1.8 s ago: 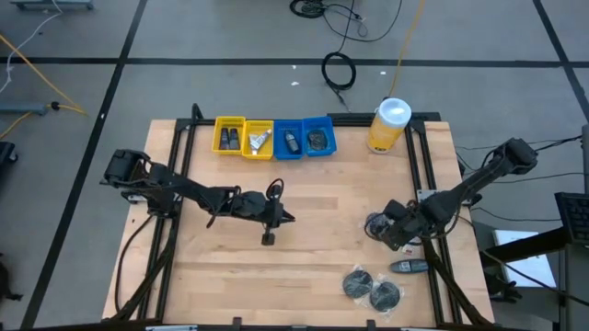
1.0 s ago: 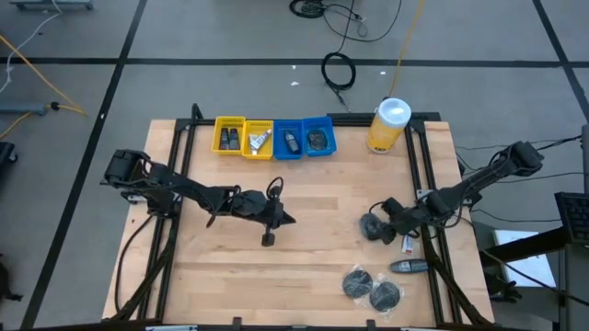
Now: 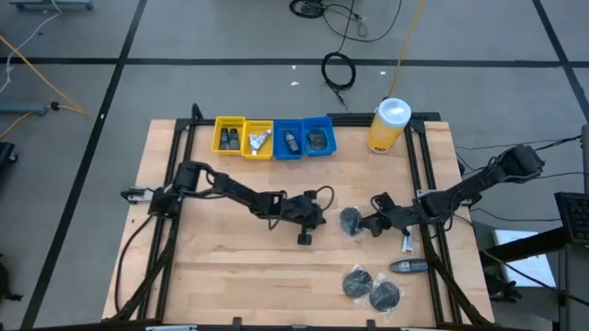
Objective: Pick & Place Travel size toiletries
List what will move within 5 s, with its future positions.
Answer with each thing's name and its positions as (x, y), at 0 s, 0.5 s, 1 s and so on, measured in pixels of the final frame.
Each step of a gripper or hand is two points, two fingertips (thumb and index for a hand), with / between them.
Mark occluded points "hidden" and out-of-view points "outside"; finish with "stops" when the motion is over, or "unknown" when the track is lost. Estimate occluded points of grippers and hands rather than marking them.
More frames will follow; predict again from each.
dark round item in plastic wrap: (350, 222) (343, 221) (341, 220) (343, 218) (342, 216) (346, 219) (347, 220) (347, 222) (352, 220) (349, 218) (341, 209)
robot's left gripper: (325, 221)/(325, 222) (330, 220)/(329, 221) (331, 221)/(330, 222) (337, 219)/(337, 220) (336, 216)/(336, 217) (336, 216)/(336, 217) (333, 222)/(333, 223) (334, 220)/(334, 220) (338, 222)/(338, 222) (338, 221)/(338, 222) (323, 206)/(323, 208)
robot's right gripper: (366, 222)/(370, 218) (357, 224)/(363, 219) (354, 224)/(360, 219) (348, 224)/(352, 218) (345, 222)/(348, 214) (346, 232)/(345, 212) (349, 233)/(353, 214) (354, 229)/(360, 222) (352, 225)/(359, 218) (351, 223)/(355, 219) (347, 214)/(347, 213)

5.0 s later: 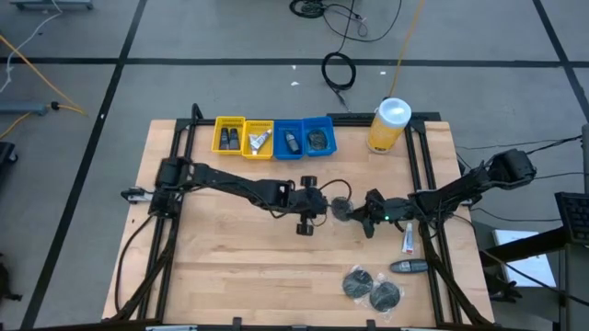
dark round item in plastic wrap: (341, 209) (332, 176) (325, 143) (322, 143) stops
human hand: outside outside outside (372, 329)/(386, 322) (370, 318)/(394, 312) outside outside outside outside outside outside
robot's left gripper: (323, 206)/(323, 208) (300, 208)/(300, 209) (297, 216)/(297, 217) (299, 215)/(299, 217) (305, 208)/(305, 209) (305, 210)/(305, 212) (304, 213)/(305, 215) stops
robot's right gripper: (347, 214)/(347, 213) (339, 178)/(339, 177) (338, 141)/(338, 140) (331, 140)/(330, 139) (337, 129)/(334, 121) (333, 135)/(334, 132) (329, 135)/(329, 135) (323, 125)/(323, 125) (336, 189)/(336, 189) (370, 248)/(370, 247) (402, 265)/(406, 250)

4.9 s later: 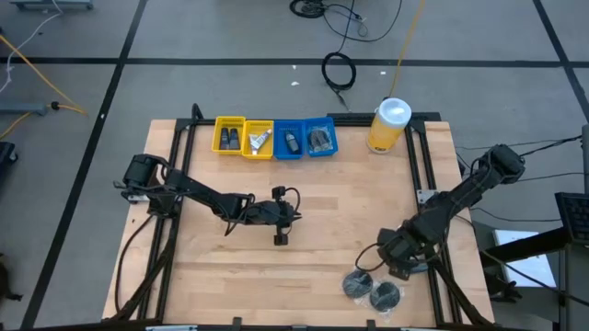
small dark gray bottle: (409, 267) (409, 267) (407, 264) (373, 260) (349, 263) (329, 268) (315, 269) (312, 267) (315, 249) (315, 242) (312, 238)
robot's left gripper: (302, 214)/(302, 216) (300, 215)/(300, 217) (300, 215)/(300, 217) (298, 215)/(298, 217) (288, 214)/(288, 215) (287, 210)/(287, 212) (288, 207)/(289, 209) (292, 209)/(292, 211) (297, 221)/(296, 226) (313, 230)/(306, 253) (314, 238)/(307, 257)
robot's right gripper: (400, 262)/(404, 250) (410, 276)/(411, 256) (412, 271)/(414, 254) (381, 268)/(383, 256) (330, 247)/(329, 236) (327, 264)/(322, 250) (323, 278)/(314, 258) (317, 273)/(313, 261) (320, 251)/(314, 239) (320, 250)/(313, 237) (315, 245)/(308, 231)

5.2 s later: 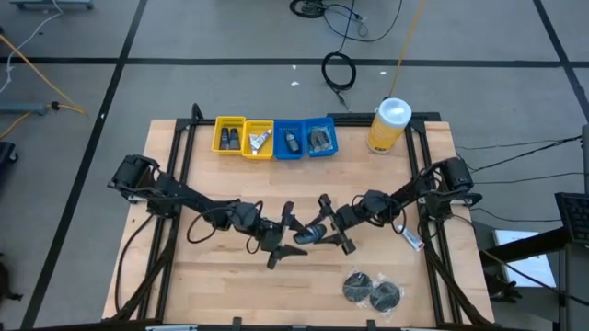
small dark gray bottle: (310, 234) (306, 234) (300, 205) (292, 167) hidden hidden hidden hidden hidden (284, 143) (284, 143)
robot's left gripper: (313, 239)/(308, 256) (314, 237)/(311, 246) (313, 237)/(311, 243) (305, 171)/(305, 177) (289, 127)/(291, 131) (291, 132)/(293, 135) (293, 129)/(297, 137) (287, 126)/(294, 138) (291, 194)/(292, 210) (283, 206)/(285, 223) (283, 203)/(285, 220)
robot's right gripper: (313, 240)/(306, 227) (313, 240)/(306, 224) (315, 241)/(306, 225) (335, 230)/(330, 214) (337, 232)/(333, 214) (338, 231)/(333, 214) (337, 232)/(332, 215) (335, 234)/(331, 218) (326, 238)/(326, 222) (368, 241)/(372, 227) (391, 288)/(400, 277)

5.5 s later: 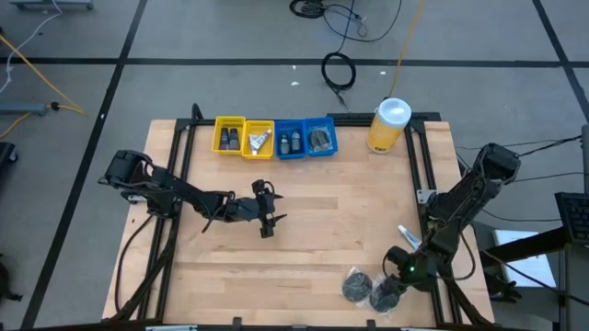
dark round item in plastic wrap: (385, 297) (367, 279) (350, 261) (332, 243) (325, 228) (318, 213) (310, 198) (307, 195) (304, 193) (301, 190) (296, 177)
dark round item in plastic wrap: (357, 287) (351, 284) (345, 281) (339, 278) stops
robot's left gripper: (284, 198)/(287, 215) (285, 199)/(288, 216) (286, 202)/(289, 218) (298, 214)/(296, 233) (318, 211)/(316, 229) (324, 217)/(324, 226) (313, 198)/(314, 202) (308, 147)/(308, 148) (302, 180)/(302, 181) (307, 173)/(310, 187) (303, 174)/(306, 181)
robot's right gripper: (390, 293)/(398, 286) (388, 284)/(389, 283) (374, 273)/(374, 273) (346, 236)/(346, 236) (337, 213)/(337, 213) (337, 212)/(337, 212) (341, 221)/(342, 214) (344, 224)/(345, 216) (347, 223)/(348, 215) stops

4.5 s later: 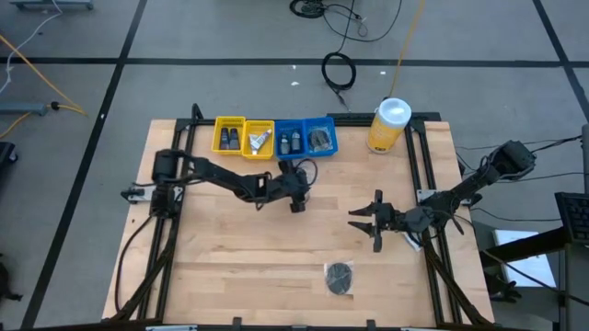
dark round item in plastic wrap: (301, 190) (296, 177) (296, 176) (301, 184) (313, 152) (319, 139) stops
robot's left gripper: (307, 173)/(310, 187) (303, 174)/(306, 181) (303, 181)/(303, 181) (310, 186)/(310, 186) (317, 166)/(317, 166) (315, 127)/(315, 127) (321, 124)/(321, 124) (313, 122)/(314, 122) (318, 122)/(321, 124) (312, 128)/(315, 132) (297, 129)/(298, 130)

